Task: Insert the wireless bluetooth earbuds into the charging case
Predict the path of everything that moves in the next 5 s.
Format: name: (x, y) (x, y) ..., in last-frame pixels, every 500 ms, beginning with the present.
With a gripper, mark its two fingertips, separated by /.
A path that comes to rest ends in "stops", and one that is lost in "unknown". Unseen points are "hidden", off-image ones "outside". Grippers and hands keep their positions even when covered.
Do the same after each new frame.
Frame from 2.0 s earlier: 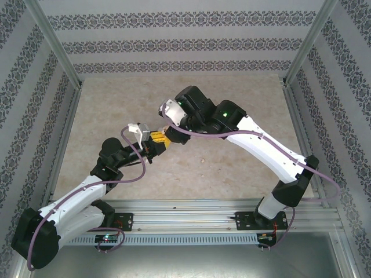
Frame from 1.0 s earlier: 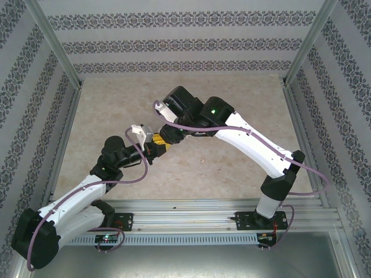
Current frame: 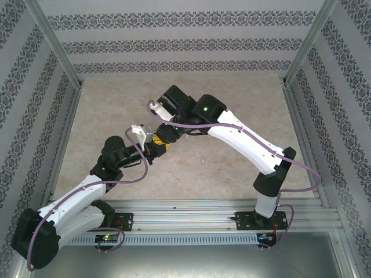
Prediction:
robot's left gripper: (168, 138)/(170, 141) (168, 139)/(170, 142) (168, 139)/(170, 141) (167, 136)/(169, 139) (165, 134)/(167, 137) (162, 130)/(165, 133) stops
robot's right gripper: (162, 136)/(168, 131) (163, 137)/(168, 133) (164, 136)/(166, 134) (170, 130)/(173, 128) (163, 126)/(166, 126) (162, 124)/(165, 124) (160, 123)/(162, 123) (159, 123)/(161, 123) (159, 125)/(161, 125) (159, 125)/(161, 125) (161, 127)/(164, 127)

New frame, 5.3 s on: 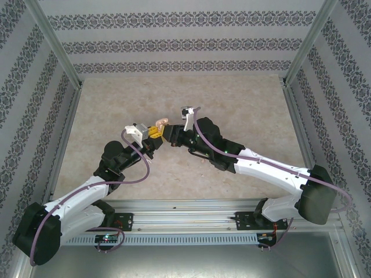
robot's right gripper: (162, 128)/(165, 128) (162, 129)/(165, 128) (160, 130)/(163, 130) (162, 131)/(165, 130) (162, 128)/(165, 128) (165, 126)/(169, 125) (157, 135)/(167, 130) (157, 136)/(168, 130) (160, 134)/(170, 129) (164, 131)/(173, 127) (161, 136)/(170, 131)

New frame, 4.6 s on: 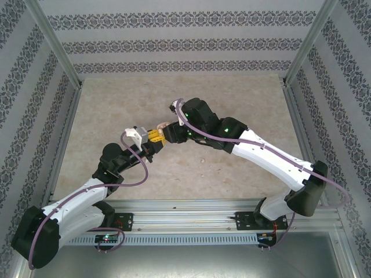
robot's right gripper: (165, 131)/(174, 127) (160, 137)/(168, 132) (156, 136)/(164, 131) (161, 134)/(169, 130) (163, 133)/(169, 129) (161, 134)/(167, 130) (158, 135)/(164, 131) (160, 134)/(166, 130) (161, 134)/(167, 130) (162, 134)/(166, 131) (163, 131)/(166, 128)

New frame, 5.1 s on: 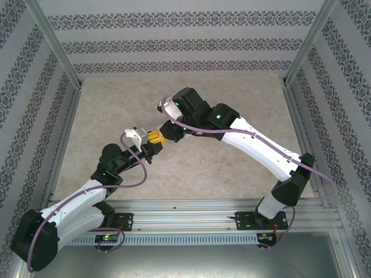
robot's right gripper: (162, 131)/(165, 129) (161, 134)/(165, 130) (161, 134)/(164, 131) (160, 135)/(162, 132) (161, 135)/(163, 133) (168, 127)/(175, 122) (173, 129)/(184, 130) (165, 126)/(173, 129) (165, 129)/(171, 132) (167, 127)/(169, 129) (166, 130)/(168, 132)

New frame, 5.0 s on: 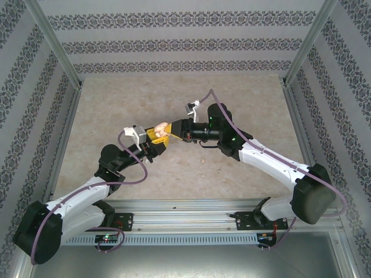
pink charging case: (162, 129) (161, 129) (162, 129) (164, 131) (165, 133) (166, 135) (166, 136) (167, 137) stops
pink earbud: (159, 133) (158, 133) (159, 133) (161, 135) hidden hidden hidden (164, 140) stops
robot's left gripper: (164, 131)/(168, 137) (165, 131)/(169, 137) (166, 132)/(168, 136) (167, 134)/(169, 138) (169, 138)/(171, 142) (170, 139)/(172, 144) stops
robot's right gripper: (166, 130)/(168, 132) (166, 130)/(168, 132) (166, 130)/(168, 132) (169, 131)/(173, 135) (172, 141)/(179, 137) (163, 146)/(171, 140) (164, 142)/(169, 138) (167, 141)/(169, 139) (169, 138)/(171, 135) (169, 136)/(171, 133) (195, 128)/(201, 127)

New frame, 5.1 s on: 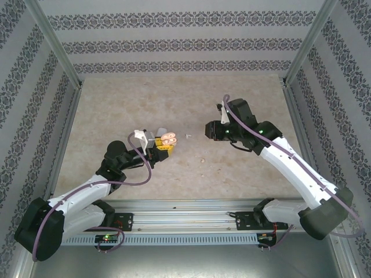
pink earbud: (202, 160) hidden hidden hidden hidden (209, 160) (209, 160) hidden (210, 161) stops
robot's left gripper: (171, 142)/(173, 146) (169, 146)/(172, 150) stops
robot's right gripper: (206, 130)/(212, 130) (191, 157)/(196, 157) (191, 159)/(195, 159) (203, 162)/(206, 162) (209, 154)/(213, 154) (205, 150)/(206, 150) (205, 157)/(205, 157) (210, 167)/(211, 167) (207, 158)/(214, 157) (206, 161)/(213, 160) (208, 161)/(212, 160)

